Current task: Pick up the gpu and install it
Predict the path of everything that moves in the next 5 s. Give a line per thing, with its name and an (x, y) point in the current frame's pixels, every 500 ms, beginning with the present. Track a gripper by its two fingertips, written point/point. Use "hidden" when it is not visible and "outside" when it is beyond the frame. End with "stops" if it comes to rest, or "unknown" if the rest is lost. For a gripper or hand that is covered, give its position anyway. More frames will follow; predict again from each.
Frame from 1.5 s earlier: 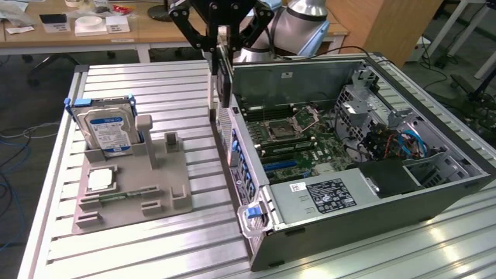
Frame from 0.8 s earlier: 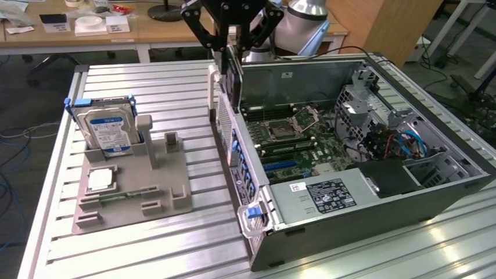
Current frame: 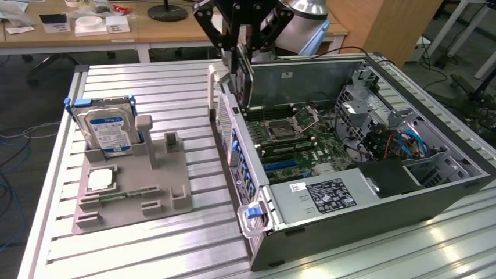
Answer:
graphics card with black fan: (243, 74) (248, 74) (253, 74) (258, 73) (264, 72) (270, 72) (276, 71) (281, 71) (286, 71) (291, 70) (296, 70)
gripper: (244, 69)/(233, 69) (250, 68)/(239, 69) (255, 68)/(244, 68) (260, 67)/(250, 68) (266, 67)/(255, 68) (271, 67)/(260, 67) (276, 67)/(266, 67) (282, 66)/(272, 67) (287, 66)/(277, 66) (292, 65)/(282, 66) (296, 65)/(286, 66)

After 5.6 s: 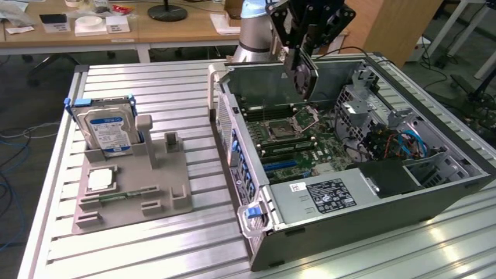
graphics card with black fan: (301, 69) (306, 68) (310, 68) (312, 68) (314, 68) (316, 68) (317, 67) (319, 67) (321, 67) stops
gripper: (301, 65)/(291, 65) (305, 65)/(296, 65) (309, 64)/(300, 65) (313, 64)/(303, 65) (314, 64)/(304, 65) (314, 64)/(304, 65) (317, 64)/(308, 64) (321, 64)/(312, 64) stops

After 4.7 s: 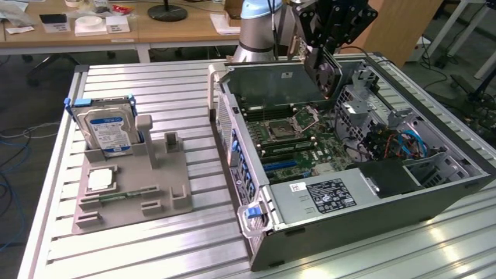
graphics card with black fan: (323, 67) (325, 67) (326, 67) (326, 67) (327, 67) (328, 67) (331, 66) (334, 66) stops
gripper: (322, 64)/(313, 64) (323, 63)/(314, 64) (326, 63)/(317, 64) (326, 63)/(317, 64) (326, 63)/(317, 64) (327, 63)/(318, 64) (330, 63)/(321, 64) (333, 63)/(324, 63) (336, 63)/(327, 63) stops

